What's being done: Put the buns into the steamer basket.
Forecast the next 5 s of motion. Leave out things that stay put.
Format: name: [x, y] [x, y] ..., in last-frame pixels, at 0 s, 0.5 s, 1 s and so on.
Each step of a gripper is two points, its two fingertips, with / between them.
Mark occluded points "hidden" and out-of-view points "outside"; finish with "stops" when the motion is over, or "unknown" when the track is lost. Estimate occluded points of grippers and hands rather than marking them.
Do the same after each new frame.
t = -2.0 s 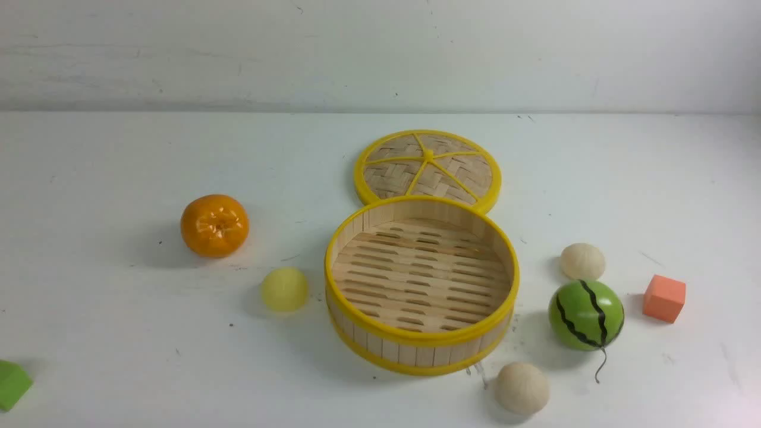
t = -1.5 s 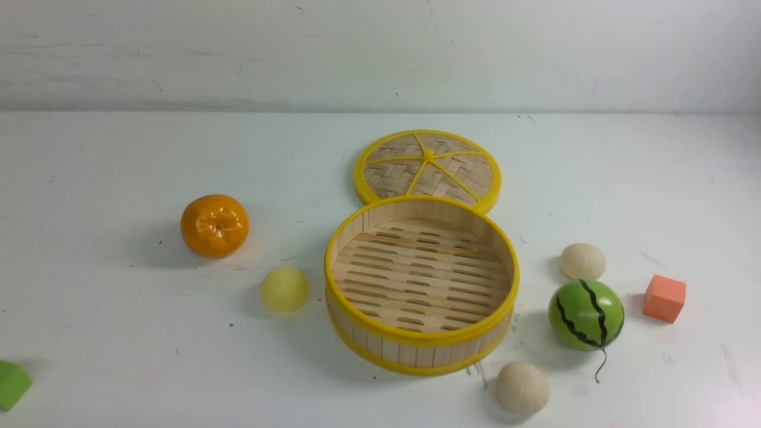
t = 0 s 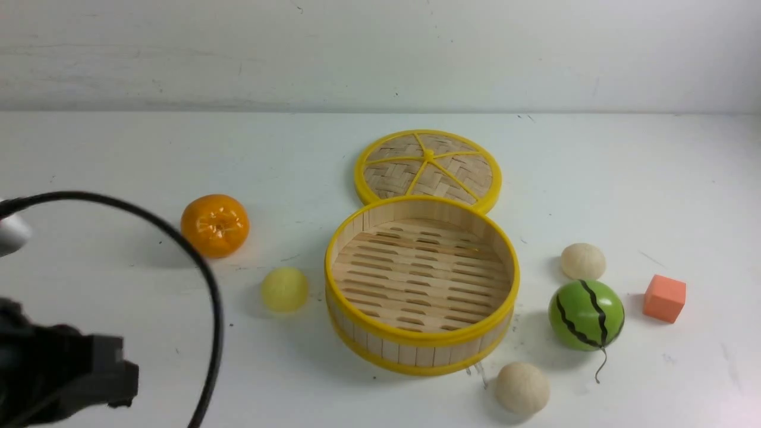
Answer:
yellow bun: [284, 290] [284, 290] [284, 290] [284, 290] [285, 290] [318, 262] [372, 251] [372, 276] stops
robot's left gripper: [121, 385]/[121, 385] [274, 310]/[274, 310] [279, 261]/[279, 261] [283, 263]/[302, 269] [283, 274]/[302, 280] [289, 277]/[289, 277] [376, 233]/[376, 233] [365, 252]/[385, 260] [311, 167]/[311, 167] [150, 337]/[150, 337] [131, 405]/[131, 405]

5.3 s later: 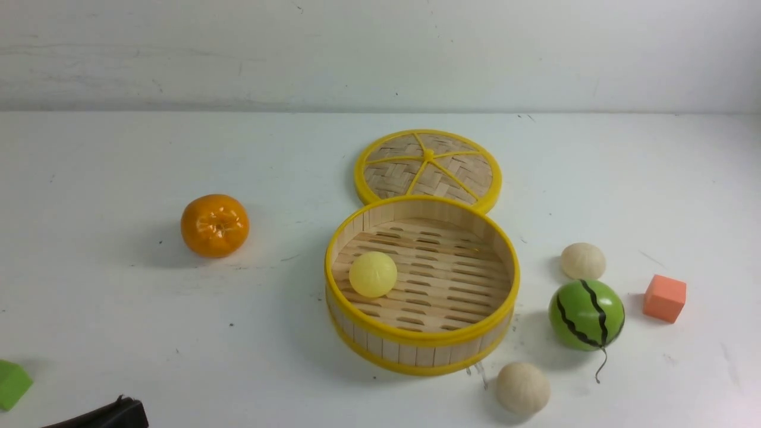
white bun: [522, 388] [522, 388] [522, 388] [522, 388] [523, 388] [506, 316] [461, 297] [448, 298] stops
robot's right gripper: outside [695, 386]/[708, 388] [536, 378]/[552, 375] [503, 377]/[528, 370] [510, 371]/[520, 368] [517, 330]/[519, 329] [445, 272]/[451, 270] [476, 231]/[516, 217] [568, 237]/[602, 236] [574, 251]/[599, 252] [581, 256]/[587, 256]

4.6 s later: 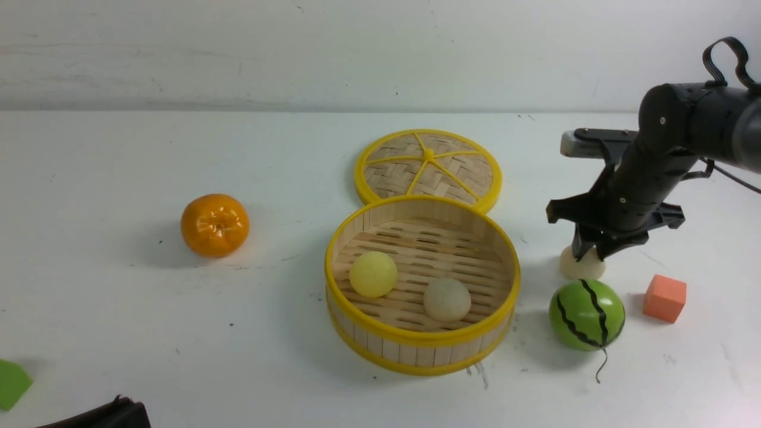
white bun: [583, 263] [581, 262] [468, 218] [442, 237] stops
robot's left gripper: [131, 414]/[139, 418] [130, 414]/[139, 419] [130, 414]/[139, 419] [129, 414]/[140, 419] [129, 413]/[140, 419] [128, 413]/[141, 420] [128, 413]/[142, 420] [128, 414]/[142, 421] [129, 420]/[144, 427] [127, 414]/[143, 423] outside
robot's right gripper: [574, 252]/[597, 253] [583, 255]/[585, 255] [473, 209]/[475, 209] [430, 230]/[459, 225] [643, 178]/[669, 173] outside outside outside stops

